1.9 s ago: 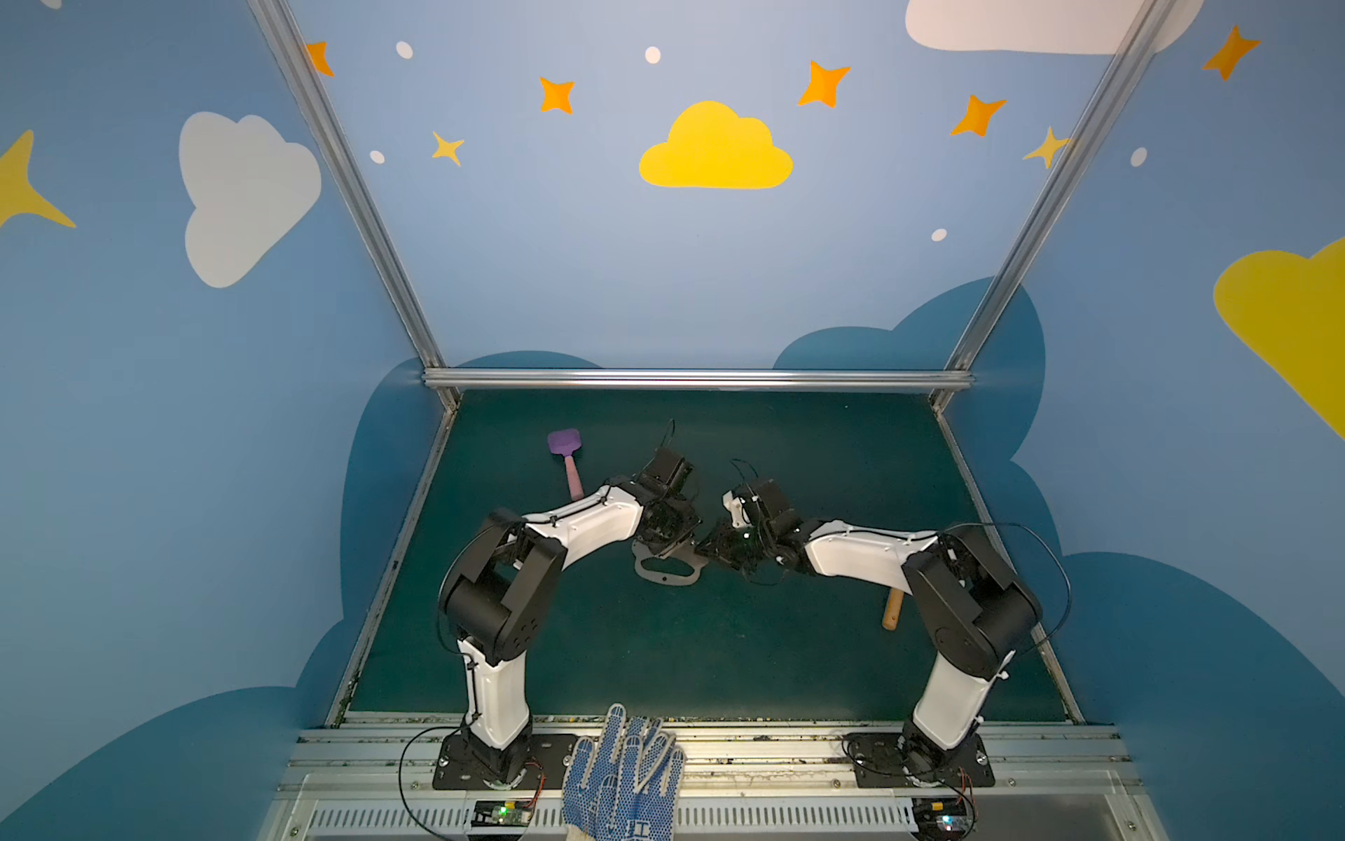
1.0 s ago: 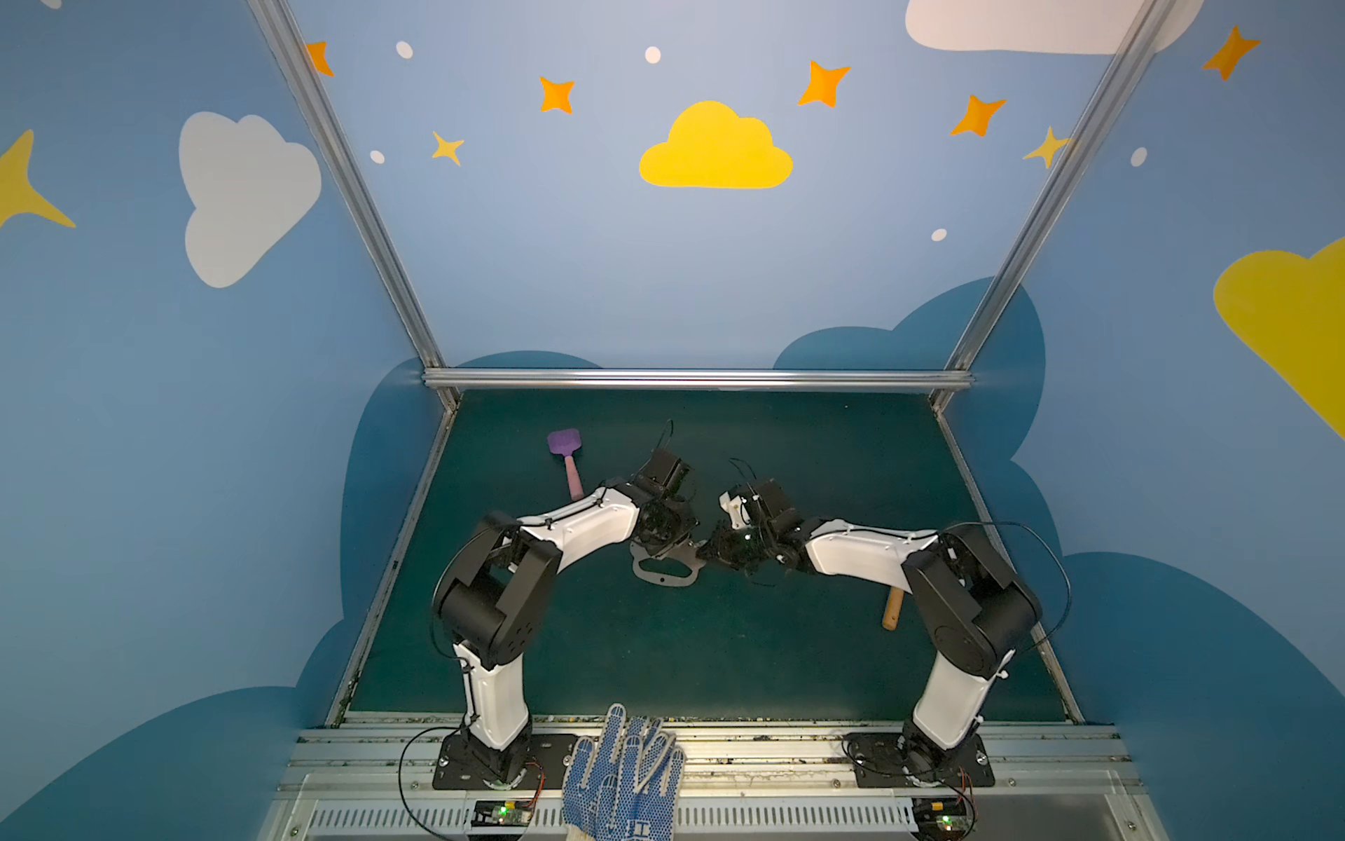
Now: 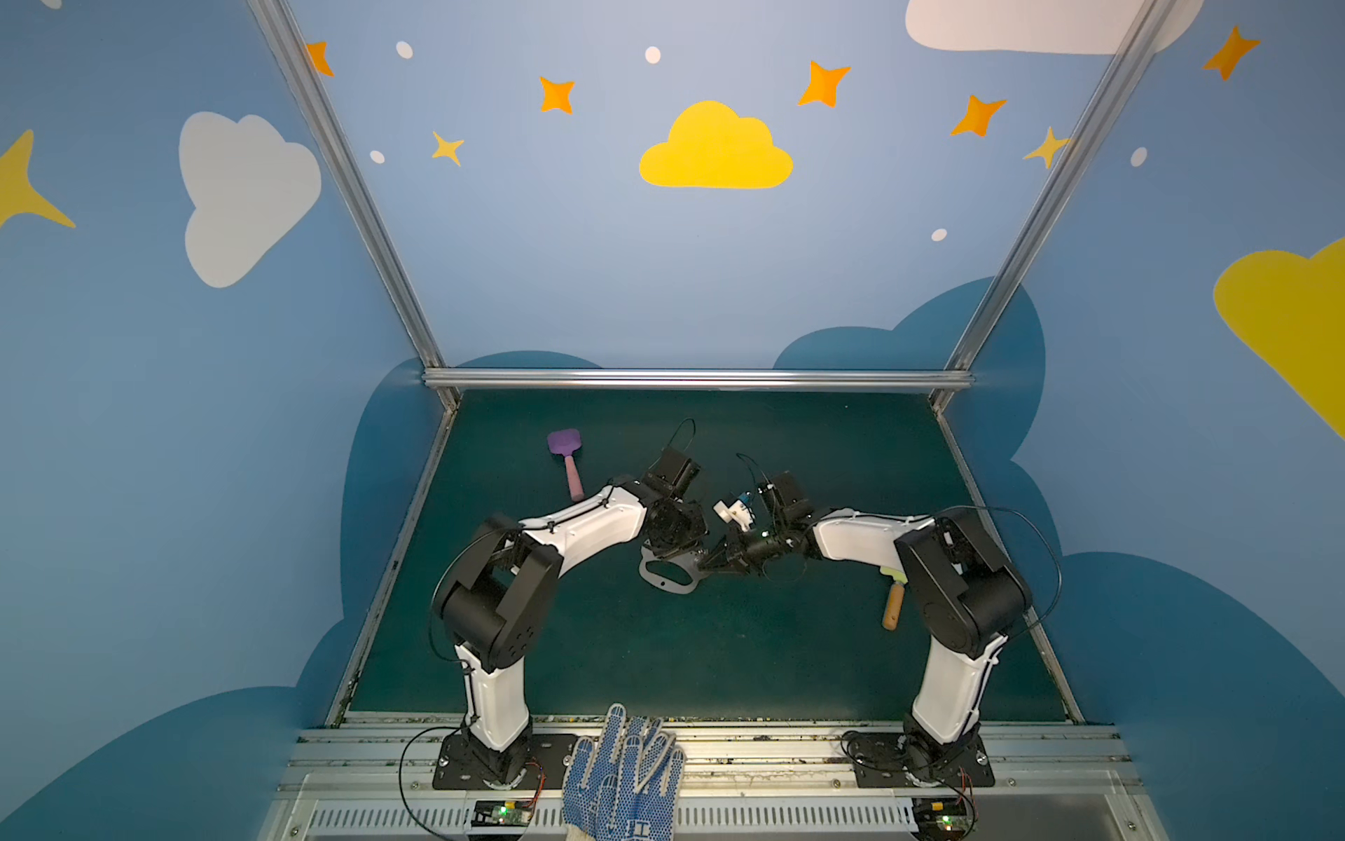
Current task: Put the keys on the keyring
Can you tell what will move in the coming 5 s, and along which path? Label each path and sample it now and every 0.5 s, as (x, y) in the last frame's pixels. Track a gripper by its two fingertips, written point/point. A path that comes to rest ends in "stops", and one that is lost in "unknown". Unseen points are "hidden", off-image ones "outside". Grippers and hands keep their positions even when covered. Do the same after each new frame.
left gripper: (664, 557)/(693, 549) (664, 559)/(693, 551) (661, 556)/(691, 546) (660, 555)/(689, 545) (660, 557)/(689, 546) (660, 557)/(689, 547) (662, 559)/(691, 548) (665, 556)/(694, 545) (664, 551)/(694, 537) (661, 567)/(679, 548) (668, 589)/(669, 565)

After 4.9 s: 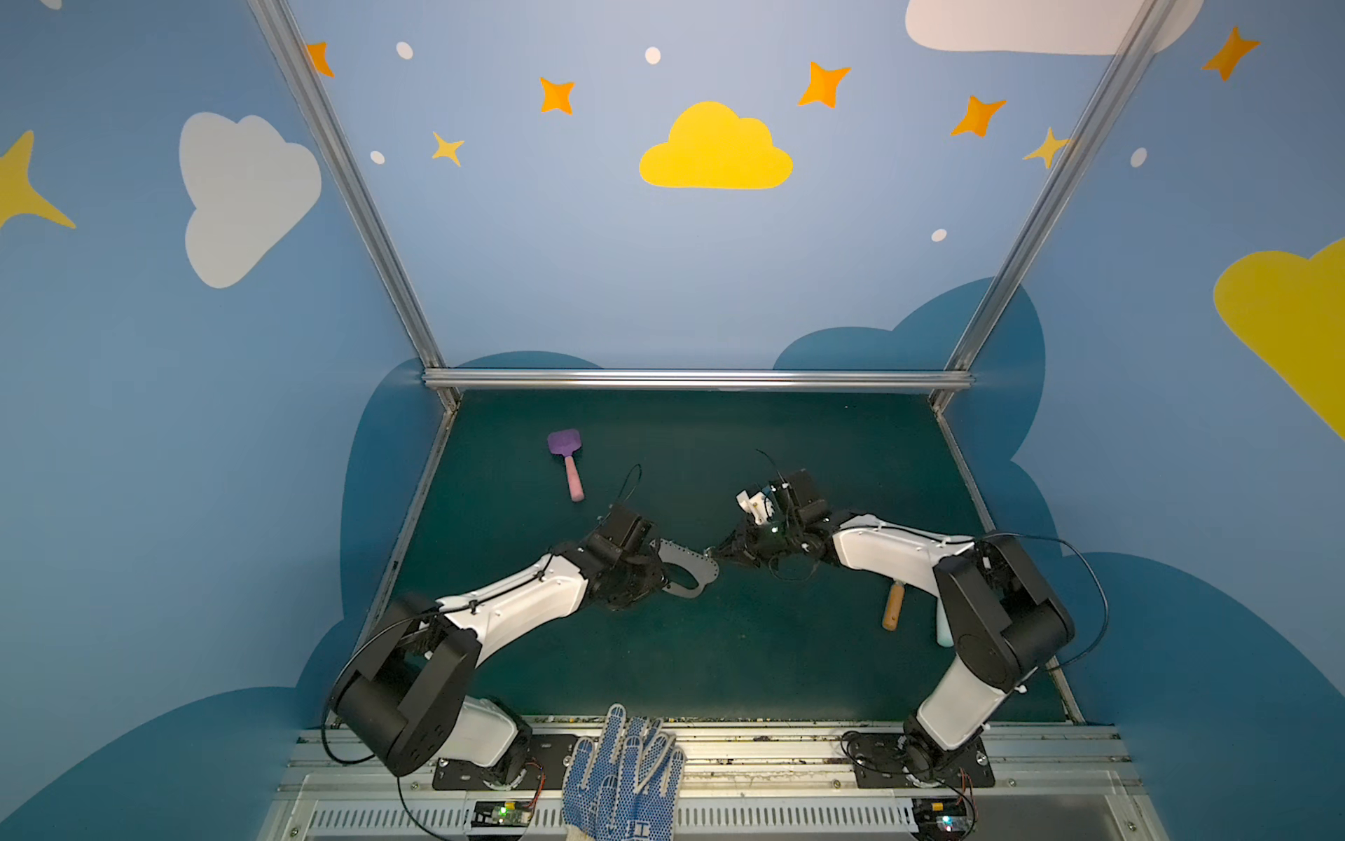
grey metal keyring holder: (679, 568) (681, 566) (683, 558) (703, 520) (706, 515) (709, 517) (710, 510) (716, 509) (725, 517) (731, 511) (741, 512)
key with yellow tag: (714, 553) (714, 545) (711, 531) (699, 502) (711, 495) (709, 496) (706, 485) (708, 470) (718, 477) (721, 467) (720, 482)
left gripper: (660, 591)/(664, 568) (691, 583)/(684, 558) (703, 565)/(681, 545) (680, 546)/(675, 523) (691, 539)/(686, 517) (712, 540)/(710, 522) (721, 538)/(719, 520) (719, 536)/(717, 517) (727, 540)/(726, 523) (741, 529)/(739, 514) (711, 529)/(712, 511)
right gripper: (712, 555)/(714, 549) (712, 547)/(714, 541) (710, 531)/(713, 525) (712, 498)/(712, 492) (718, 492)/(718, 486) (722, 492)/(722, 486) (725, 482)/(725, 476) (725, 480)/(725, 473) (745, 479)/(747, 471) (754, 505)/(756, 496) (760, 502)/(762, 495)

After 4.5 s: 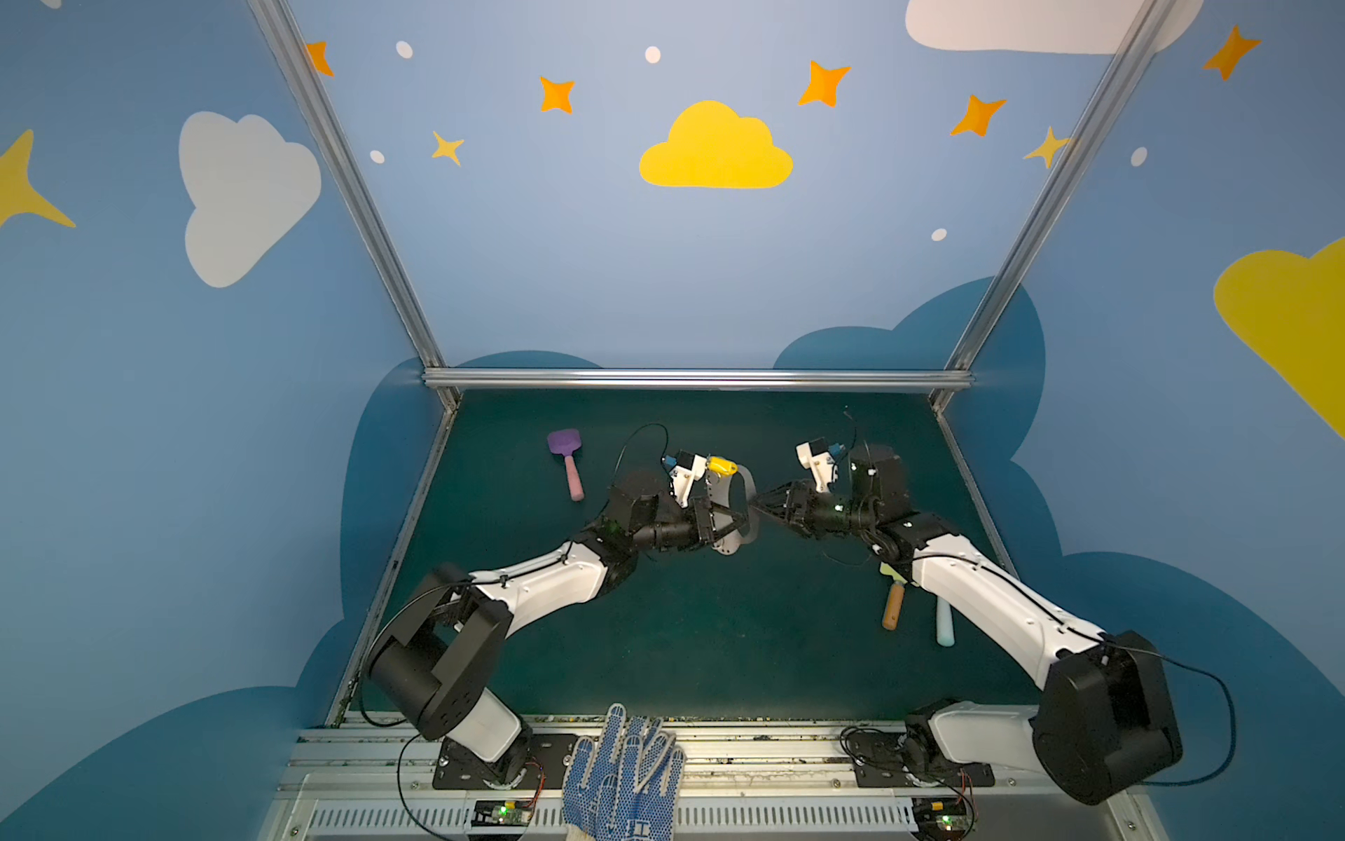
grey metal keyring holder: (731, 511) (742, 512) (752, 513) (758, 518) (753, 527) (727, 528) (692, 527) (725, 532) (752, 534) (760, 541) (763, 545)
key with yellow tag: (721, 467) (720, 483) (719, 499) (720, 511) (720, 518) (702, 522) (656, 528) (685, 521) (706, 519) (713, 519) (717, 519)
left gripper: (742, 528)/(740, 513) (709, 529)/(710, 511) (676, 531)/(680, 510) (653, 534)/(654, 511) (649, 537)/(643, 514) (642, 537)/(635, 512) (626, 540)/(616, 513) (625, 545)/(617, 520) (631, 542)/(625, 521) (634, 532)/(629, 511) (608, 528)/(574, 516)
right gripper: (754, 507)/(757, 498) (761, 502)/(762, 494) (767, 497)/(768, 490) (768, 498)/(768, 491) (758, 505)/(758, 497) (730, 506)/(730, 497) (700, 506)/(700, 498) (740, 513)/(740, 505) (770, 514)/(773, 504) (798, 507)/(805, 491) (827, 518)/(862, 506)

